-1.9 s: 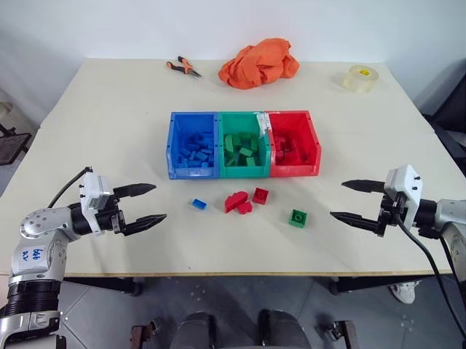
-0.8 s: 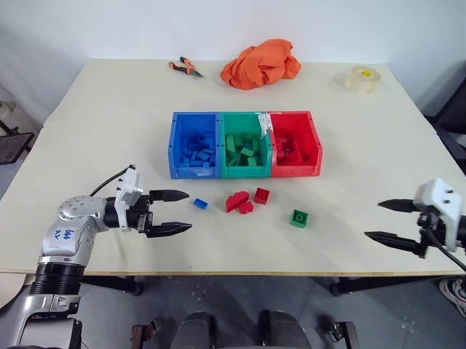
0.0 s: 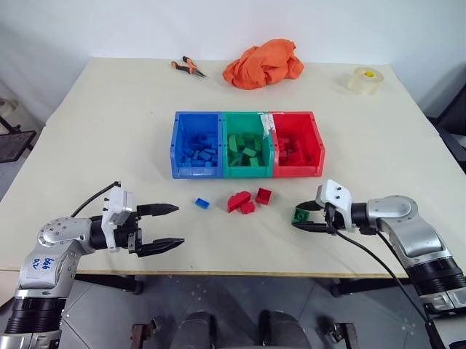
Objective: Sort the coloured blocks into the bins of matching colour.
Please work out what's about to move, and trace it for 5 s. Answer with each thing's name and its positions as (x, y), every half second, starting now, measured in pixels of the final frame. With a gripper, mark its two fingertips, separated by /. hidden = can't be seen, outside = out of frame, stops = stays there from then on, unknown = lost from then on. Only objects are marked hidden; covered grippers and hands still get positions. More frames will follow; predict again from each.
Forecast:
green square block: (301, 217) (279, 140) (241, 155) (235, 160) (238, 160) (239, 160) (238, 160) (236, 159) (242, 160) (241, 160) (237, 160)
red square block: (263, 196) (257, 196) (256, 196) (259, 196) (261, 196) (268, 182) (276, 166) (294, 140) (297, 158) (295, 157) (291, 156)
left gripper: (179, 209)/(185, 239) (181, 204)/(187, 234) (182, 199)/(190, 230) (183, 194)/(191, 224) (181, 196)/(189, 226) (178, 197)/(187, 227) (177, 198)/(186, 229) (180, 196)/(188, 228) (178, 197)/(185, 229) (170, 199)/(177, 231) (167, 204)/(175, 238)
right gripper: (296, 207)/(292, 224) (277, 133)/(269, 148) (256, 123)/(242, 146) (306, 169)/(297, 198) (293, 185)/(286, 213) (284, 173)/(276, 196) (280, 157)/(272, 174) (299, 131)/(287, 149) (301, 164)/(292, 194) (276, 189)/(271, 218) (249, 192)/(242, 221)

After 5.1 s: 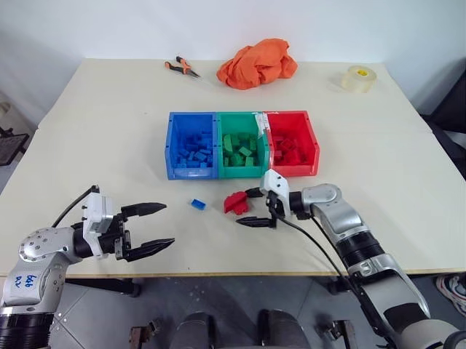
small red block: (240, 208) (242, 209) (290, 146) (287, 146) (287, 146) (289, 147) (286, 146) (283, 145) (284, 145) hidden hidden
long rounded red block: (234, 201) (225, 203) (223, 203) (225, 203) (226, 203) (228, 202) (226, 203) (224, 203) (256, 166) (279, 142) (281, 138)
left gripper: (167, 206)/(175, 239) (168, 202)/(177, 236) (172, 197)/(180, 230) (175, 194)/(182, 227) (160, 196)/(166, 229) (155, 198)/(161, 231) (155, 203)/(163, 237) (156, 203)/(165, 237) (161, 195)/(170, 229) (169, 190)/(178, 222) (163, 192)/(175, 220)
right gripper: (244, 192)/(236, 221) (241, 204)/(237, 215) (295, 143)/(286, 153) (302, 122)/(285, 144) (339, 177)/(328, 205) (296, 186)/(291, 215) (247, 188)/(245, 217) (228, 192)/(229, 209) (261, 157)/(257, 169) (290, 129)/(277, 145) (297, 162)/(290, 191)

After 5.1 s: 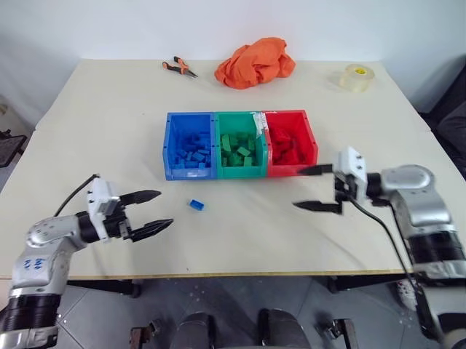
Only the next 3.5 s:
green square block: (234, 159) (236, 160) (239, 160) (243, 160) (245, 160) (243, 160) stops
red square block: (289, 156) (291, 156) (293, 157) (298, 158) (301, 159) (299, 158) stops
long rounded red block: (281, 138) (283, 139) (286, 139) (291, 139) (293, 140) (291, 139) stops
small blue block: (197, 205) (198, 204) (200, 204) (203, 203) (205, 203) (203, 189) (199, 167) (199, 149)
left gripper: (162, 193)/(173, 220) (112, 231)/(132, 254) (183, 201)/(202, 220) (200, 194)/(216, 211) (206, 195)/(217, 207) (203, 189)/(213, 203) (194, 177)/(207, 197) (169, 173)/(183, 199)
right gripper: (297, 172)/(293, 204) (318, 175)/(318, 207) (307, 172)/(307, 205) (306, 178)/(306, 210) (311, 176)/(309, 208) (318, 174)/(313, 206) (324, 173)/(319, 205) (333, 173)/(326, 204)

